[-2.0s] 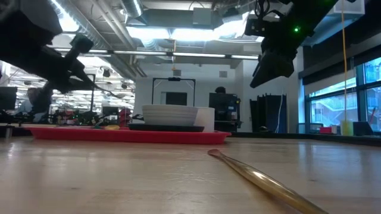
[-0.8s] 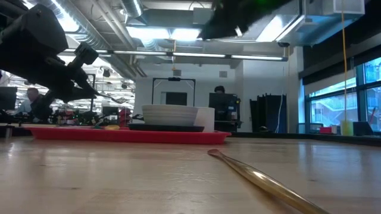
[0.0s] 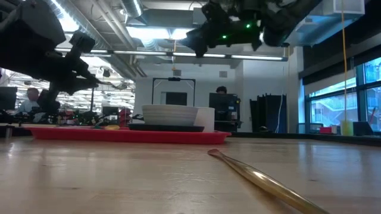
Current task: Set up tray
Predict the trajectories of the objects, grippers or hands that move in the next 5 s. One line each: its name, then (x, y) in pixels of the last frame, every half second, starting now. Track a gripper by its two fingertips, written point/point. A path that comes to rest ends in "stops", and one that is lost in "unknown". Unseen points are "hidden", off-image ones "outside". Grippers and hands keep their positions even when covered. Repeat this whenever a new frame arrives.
metal fork: (106, 83) (110, 79) (110, 77) (110, 76) (111, 76) (111, 75) (111, 74) (111, 74) (111, 74) (111, 74) (112, 78)
robot's left gripper: (99, 84)/(100, 82) (104, 78)/(104, 76) (103, 76)/(104, 75) (104, 75)/(105, 74) (104, 75)/(105, 73) (104, 75)/(105, 73) (104, 73)/(104, 72) (104, 73)/(105, 72) (104, 73)/(105, 72) (105, 75)/(105, 74) (103, 82)/(110, 73)
robot's right gripper: (178, 42)/(185, 36) (138, 35)/(144, 46) (123, 53)/(126, 66) (119, 60)/(124, 72) (113, 72)/(117, 84) (110, 66)/(112, 77) (112, 71)/(112, 72) (111, 68)/(112, 71) (111, 65)/(113, 74) (111, 69)/(111, 69) (113, 71)/(113, 71)

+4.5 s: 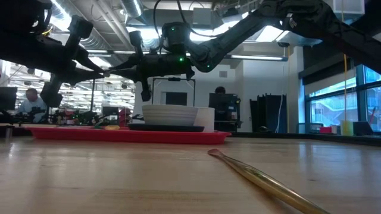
metal fork: (111, 74) (112, 78) (113, 82) (112, 85) (112, 83) (111, 78) (108, 75) (105, 75) (100, 80) (88, 95) (82, 112)
robot's left gripper: (105, 75)/(105, 74) (103, 82)/(110, 73) (121, 90)/(127, 88) (102, 87)/(106, 87) (105, 85)/(111, 84) (99, 83)/(107, 82) (101, 80)/(109, 79) (106, 79)/(107, 79) (105, 81)/(106, 81) (77, 100)/(79, 100) (87, 119)/(89, 119)
robot's right gripper: (111, 69)/(111, 69) (113, 71)/(113, 71) (113, 76)/(113, 76) (117, 77)/(117, 77) (117, 72)/(117, 72) (117, 67)/(117, 68) (115, 64)/(115, 64) (115, 64)/(115, 64) (116, 65)/(118, 73) (131, 62)/(132, 75) (135, 40)/(133, 52)

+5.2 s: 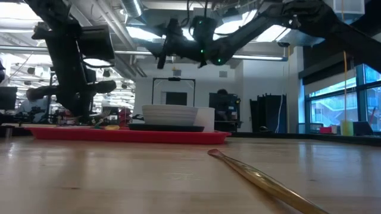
metal fork: (82, 119) (81, 122) (81, 125) stops
robot's left gripper: (85, 121)/(86, 121) (79, 124)/(80, 124) (81, 131)/(82, 131) (80, 131)/(82, 131) (80, 131)/(82, 131) (80, 131)/(82, 131) (78, 132)/(84, 131) (77, 131)/(86, 130) (99, 97)/(106, 97) (106, 70)/(112, 68) (106, 69)/(111, 68)
robot's right gripper: (139, 26)/(137, 39) (142, 3)/(139, 16) (141, 5)/(138, 18) (141, 5)/(138, 18) (141, 5)/(137, 18) (141, 4)/(137, 18) (141, 4)/(137, 18) (141, 4)/(137, 17) (144, 0)/(139, 13) (146, 47)/(149, 58) (172, 67)/(183, 78)

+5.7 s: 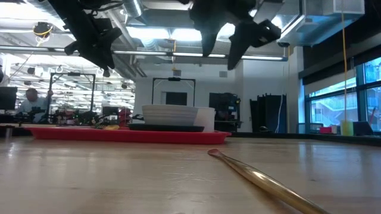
gold knife: (268, 184) (268, 184) (268, 184) (283, 179) (298, 175) (301, 169) (286, 163) (296, 159) (300, 158) stops
robot's right gripper: (208, 58)/(230, 69) (216, 99)/(241, 111) (222, 113)/(252, 129) (206, 136)/(228, 146) (219, 161)/(243, 170) (236, 166)/(252, 167) (233, 163)/(246, 162) (243, 164)/(245, 163) (244, 158)/(244, 158) (230, 133)/(230, 133) (225, 132)/(238, 133)

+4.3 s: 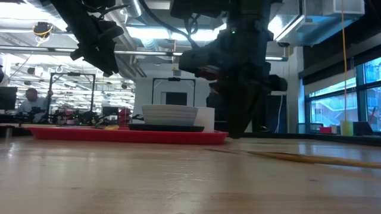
gold knife: (300, 158) (299, 158) (299, 158) (295, 157) (295, 156) (265, 130) (208, 78) (168, 46) (149, 33) (140, 32) (136, 32)
robot's left gripper: (112, 75)/(117, 73) (112, 75)/(117, 73) (112, 75)/(117, 73) (112, 75)/(117, 73) (111, 75)/(116, 73) (111, 75)/(116, 73) (110, 61)/(115, 59) (108, 35)/(111, 31) (111, 21)/(115, 19) (119, 7)/(124, 0) (125, 8)/(128, 1)
robot's right gripper: (234, 139)/(234, 139) (230, 133)/(234, 133) (229, 133)/(248, 135) (236, 176)/(250, 171) (247, 171)/(247, 171) (230, 128)/(230, 128) (169, 59)/(169, 59) (155, 29)/(155, 29) (147, 27)/(147, 27) (141, 28)/(141, 28) (133, 20)/(133, 20)

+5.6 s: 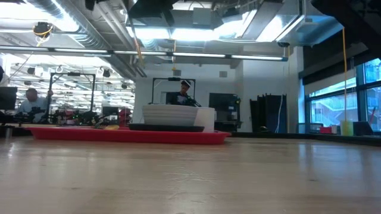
gold knife: (134, 33) (133, 34) (132, 35) (128, 41) (119, 62) (115, 90) (112, 105) (112, 114) stops
robot's left gripper: outside outside outside (129, 2)/(129, 2) (125, 38)/(125, 38) (130, 66)/(130, 66) (130, 88)/(130, 88) (129, 101)/(130, 101) (125, 108)/(125, 108) (129, 110)/(130, 110) (132, 102)/(132, 102)
robot's right gripper: (129, 16)/(129, 16) (128, 14)/(128, 14) (128, 14)/(128, 14) (140, 31)/(144, 33) (170, 56)/(175, 60) (173, 57)/(178, 62) stops

